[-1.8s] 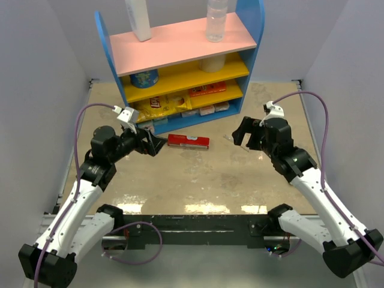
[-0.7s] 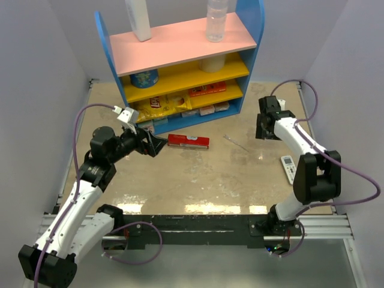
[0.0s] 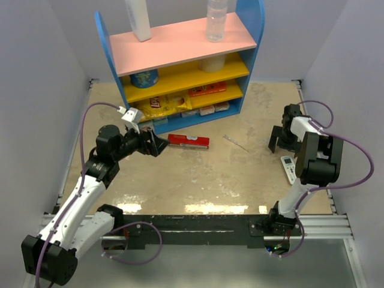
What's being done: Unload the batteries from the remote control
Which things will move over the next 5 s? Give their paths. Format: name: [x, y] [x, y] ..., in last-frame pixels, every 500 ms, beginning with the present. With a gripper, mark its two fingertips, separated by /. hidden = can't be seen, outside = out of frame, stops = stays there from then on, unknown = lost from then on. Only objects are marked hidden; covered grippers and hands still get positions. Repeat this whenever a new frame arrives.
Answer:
white and grey remote control: [290, 170] [287, 171] [286, 171] [286, 171] [287, 171] [287, 171] [286, 172] [283, 161] [260, 153] [219, 156] [200, 164]
robot's left gripper: [154, 135]/[169, 141] [154, 134]/[169, 141] [152, 132]/[167, 140] [151, 132]/[166, 140] [153, 133]/[168, 141] [152, 133]/[167, 141] [153, 133]/[168, 142] [152, 132]/[167, 141] [151, 132]/[166, 140] [165, 136]/[175, 144] [183, 143]/[188, 151]
robot's right gripper: [275, 152]/[295, 157] [273, 153]/[289, 158] [259, 152]/[269, 155] [279, 135]/[287, 151] [288, 157]/[287, 177] [286, 159]/[284, 178] [284, 164]/[282, 179] [278, 158]/[282, 168] [256, 150]/[263, 156] [212, 159]/[217, 159] [197, 170]/[197, 166]

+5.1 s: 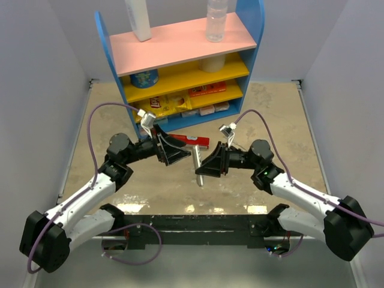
white and grey remote control: [197, 166] [194, 169] [192, 166] [188, 162] [188, 160] [189, 159] [191, 169] [192, 169] [195, 153] [194, 142] [193, 139]
small grey battery cover: hidden hidden [189, 161] [186, 158] [185, 155] [186, 155] [185, 164] [186, 164] [189, 153] [189, 144] [189, 142]
robot's left gripper: [185, 143]/[190, 152] [196, 152]/[198, 157] [190, 151]/[196, 153] [183, 148]/[190, 147] [178, 146]/[190, 144] [169, 138]/[182, 152] [183, 157]/[186, 168] [187, 168]/[187, 171] [190, 151]/[191, 152] [185, 141]/[185, 140] [185, 140]/[186, 139]
robot's right gripper: [196, 171]/[196, 167] [192, 175]/[192, 171] [191, 167]/[196, 163] [185, 178]/[193, 172] [188, 172]/[191, 170] [194, 175]/[196, 172] [199, 188]/[199, 185] [198, 187]/[199, 180] [204, 151]/[208, 149] [201, 133]/[203, 134] [196, 130]/[196, 131]

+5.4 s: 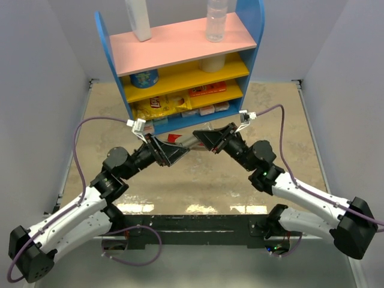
white and grey remote control: [194, 138] [196, 156] [196, 165] [194, 163] [193, 161] [196, 163] [198, 167] [198, 171] stops
small grey battery cover: [188, 142] [193, 163] [193, 172] [192, 169] [192, 167] [195, 170] [197, 175] [197, 178] stops
robot's left gripper: [182, 145]/[189, 148] [181, 155]/[191, 165] [193, 176]/[194, 178] [193, 174]/[194, 175] [194, 172]/[194, 173] [185, 161]/[194, 166] [180, 158]/[186, 169] [185, 167]/[189, 180] [190, 171]/[192, 184] [191, 170]/[194, 185] [193, 172]/[195, 186]
robot's right gripper: [195, 131]/[197, 130] [193, 153]/[194, 150] [193, 160]/[194, 158] [195, 152]/[196, 149] [190, 150]/[190, 149] [192, 151]/[193, 151] [193, 159]/[194, 159] [193, 162]/[194, 162] stops

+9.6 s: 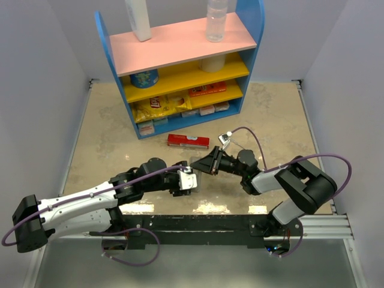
white and grey remote control: [196, 174] [196, 175] [197, 176] [202, 173] [206, 171] [205, 173] [205, 179] stops
thin clear-handled screwdriver: [236, 143] [236, 143] [236, 143] [236, 143] [236, 143] [236, 143] [236, 143] hidden [232, 147] [230, 147] [223, 150]
robot's left gripper: [192, 169]/[194, 185] [191, 170]/[193, 185] [189, 168]/[192, 182] [187, 161]/[191, 175] [182, 160]/[187, 173] [173, 146]/[185, 164] [169, 144]/[183, 163] [163, 142]/[180, 158] [155, 138]/[173, 152] [154, 138]/[173, 153] [163, 140]/[179, 154]
robot's right gripper: [190, 165]/[191, 166] [191, 167]/[192, 168] [192, 167]/[193, 168] [198, 167]/[200, 168] [204, 159]/[207, 160] [200, 167]/[202, 167] [200, 170]/[205, 170] [209, 150]/[220, 151] [226, 142]/[237, 142] [227, 138]/[230, 138] [222, 140]/[222, 140]

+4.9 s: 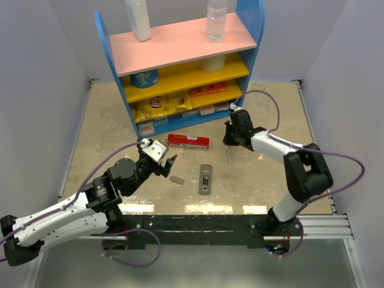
thin clear-handled screwdriver: [227, 149] [207, 154] [202, 155] [203, 154] [203, 152] [203, 154] [202, 156] [203, 158] [209, 164] [215, 170] [214, 171]
robot's left gripper: [160, 140]/[176, 154] [181, 149]/[194, 159] [196, 156]/[205, 163] [204, 161]/[209, 166] [205, 161]/[205, 161] [204, 162]/[204, 162] [200, 160]/[200, 160] [196, 158]/[203, 164] [186, 154]/[193, 158] [189, 165]/[196, 168] [191, 169]/[198, 171]
robot's right gripper: [225, 141]/[226, 141] [202, 145]/[202, 145] [201, 145]/[201, 145] [203, 144]/[203, 144] [204, 143]/[204, 143] [200, 134]/[207, 135] [204, 139]/[211, 140] [209, 144]/[210, 144] [221, 156]/[223, 156] [220, 157]/[221, 157] [216, 159]/[218, 159]

